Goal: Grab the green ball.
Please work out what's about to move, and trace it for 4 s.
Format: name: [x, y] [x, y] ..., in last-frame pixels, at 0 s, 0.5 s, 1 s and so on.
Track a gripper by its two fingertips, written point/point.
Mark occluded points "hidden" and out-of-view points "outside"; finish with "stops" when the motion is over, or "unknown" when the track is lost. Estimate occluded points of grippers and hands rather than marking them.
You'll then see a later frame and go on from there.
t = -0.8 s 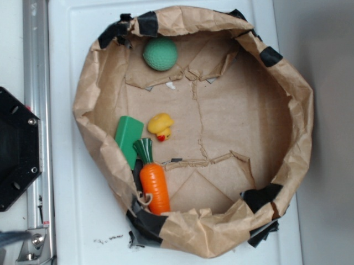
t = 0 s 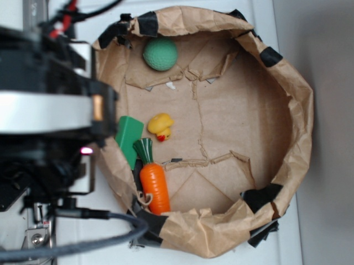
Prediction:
robot's right gripper: [87, 91]/[81, 168] [153, 90]/[133, 153] [160, 88]/[138, 147] [199, 72]/[172, 119] [195, 59]/[164, 100] [192, 53]/[160, 89] [186, 66]/[163, 91] [185, 70]/[171, 86] [191, 79]/[180, 92]

